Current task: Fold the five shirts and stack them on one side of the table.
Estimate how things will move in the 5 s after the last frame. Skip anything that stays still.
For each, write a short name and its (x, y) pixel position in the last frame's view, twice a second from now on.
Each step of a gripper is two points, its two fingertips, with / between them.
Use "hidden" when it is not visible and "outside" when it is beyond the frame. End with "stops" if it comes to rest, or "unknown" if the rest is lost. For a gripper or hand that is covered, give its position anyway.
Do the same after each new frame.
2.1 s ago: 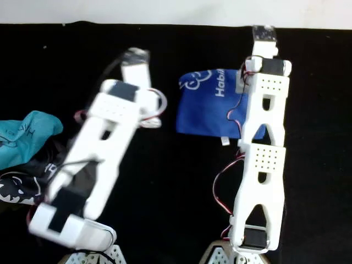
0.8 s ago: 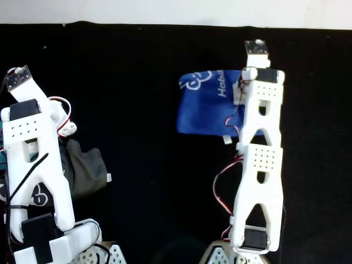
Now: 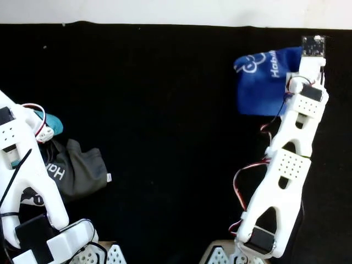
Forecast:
blue folded shirt: (277, 83) (277, 84) (276, 85) (282, 89) (283, 89) (283, 89) (283, 89) (282, 88) stops
right gripper: (295, 88)/(301, 90) (279, 86)/(294, 90) (247, 100)/(257, 100) (263, 98)/(272, 99) (240, 84)/(255, 84) (238, 88)/(249, 87) (257, 82)/(267, 82) (251, 76)/(262, 75) (245, 70)/(257, 69) (246, 67)/(259, 67) (254, 67)/(266, 68)

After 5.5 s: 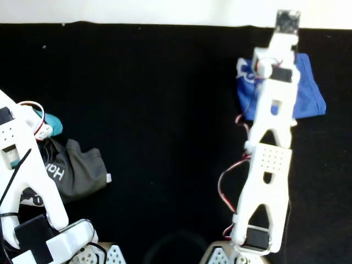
teal shirt: (22, 139) (22, 139) (22, 139) (22, 139) (22, 139) (22, 139) (22, 139) (22, 139) (22, 139) (22, 137) (47, 129)
left gripper: (37, 153)/(27, 156) (34, 152)/(23, 156) (31, 150)/(19, 155) (28, 154)/(13, 160) (23, 161)/(7, 168) (17, 160)/(1, 172) outside outside outside outside outside
right gripper: (261, 67)/(273, 70) (255, 67)/(266, 69) (248, 68)/(259, 68) (245, 64)/(256, 64) (244, 57)/(256, 57) (279, 46)/(297, 51) (265, 55)/(288, 57) (247, 95)/(278, 91) (245, 119)/(275, 114) (244, 124)/(275, 119) (255, 131)/(283, 130)

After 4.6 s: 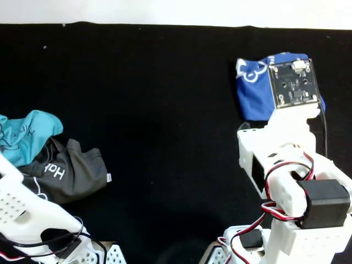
teal shirt: (22, 137) (53, 127) (85, 118) (116, 115) (146, 142) (172, 164) (182, 162) (191, 160) (191, 157) (184, 152) (177, 147)
left gripper: outside outside outside (110, 85)/(100, 85) (106, 110)/(86, 110) (107, 133)/(79, 133) (122, 151)/(101, 149) (138, 169)/(123, 166) (137, 168)/(126, 165) (124, 155)/(115, 152) (111, 141)/(105, 140)
right gripper: (244, 124)/(275, 119) (258, 133)/(285, 133) (272, 142)/(295, 146) (276, 149)/(297, 156) (242, 150)/(264, 152) (216, 151)/(238, 148) (224, 150)/(239, 148) (231, 148)/(240, 147) (235, 147)/(241, 147) stops

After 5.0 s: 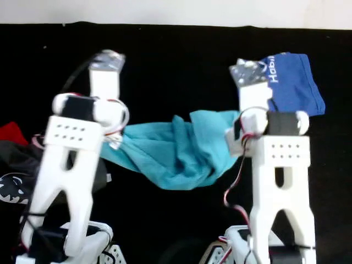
teal shirt: (177, 147) (177, 146) (177, 144) (177, 143) (188, 151) (199, 165) (201, 169) (202, 171) (202, 173) (192, 150) (167, 97)
left gripper: (111, 141)/(105, 140) (107, 140)/(100, 139) (102, 139)/(96, 138) (98, 137)/(91, 137) (99, 137)/(92, 138) (95, 136)/(89, 137) (95, 143)/(88, 144) (95, 153)/(89, 153) (96, 162)/(89, 162) (80, 126)/(73, 127) (55, 72)/(48, 74)
right gripper: (235, 147)/(242, 147) (239, 146)/(246, 146) (243, 145)/(250, 145) (247, 144)/(255, 145) (274, 170)/(282, 173) (290, 177)/(301, 183) (259, 166)/(269, 170) (217, 151)/(226, 152) (176, 137)/(183, 134) (193, 92)/(200, 90) (210, 28)/(218, 27)

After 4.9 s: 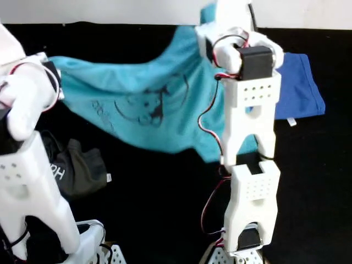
teal shirt: (168, 96) (162, 99) (165, 136) (171, 153) (176, 159) (177, 160) (177, 160) (177, 160) (177, 160) (178, 159) (185, 146)
left gripper: (53, 67)/(46, 69) (62, 91)/(56, 92) (88, 153)/(82, 153) (98, 174)/(92, 173) (101, 178)/(94, 177) (101, 177)/(94, 176) (101, 176)/(94, 175) (101, 175)/(95, 174) (101, 175)/(95, 174) (101, 175)/(95, 174) (97, 150)/(90, 150)
right gripper: (209, 26)/(217, 25) (216, 36)/(223, 34) (223, 110)/(230, 108) (232, 173)/(239, 170) (234, 181)/(248, 178) (232, 169)/(249, 166) (231, 166)/(247, 164) (232, 166)/(247, 163) (230, 171)/(240, 168) (233, 164)/(240, 161) (250, 122)/(258, 120)

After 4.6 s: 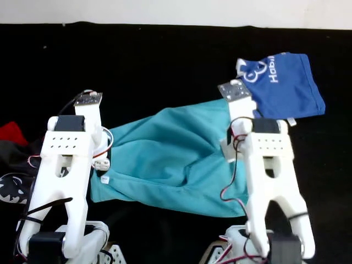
teal shirt: (178, 158) (186, 143) (193, 140) (199, 140) (205, 140) (211, 136) (207, 139) (180, 120) (173, 114) (176, 127) (177, 139)
left gripper: (101, 175)/(95, 174) (96, 144)/(89, 144) (81, 129)/(73, 129) (63, 118)/(54, 118) (45, 108)/(35, 106) (33, 127)/(22, 126) (36, 116)/(26, 116) (74, 66)/(66, 67) (85, 56)/(78, 57) (93, 89)/(86, 90) (96, 117)/(89, 117)
right gripper: (234, 162)/(241, 160) (254, 112)/(262, 110) (283, 98)/(289, 99) (313, 94)/(317, 96) (344, 89)/(346, 94) (350, 129)/(351, 135) (348, 75)/(351, 78) (274, 4)/(282, 3) (242, 19)/(249, 18) (235, 59)/(242, 57) (238, 100)/(245, 98)

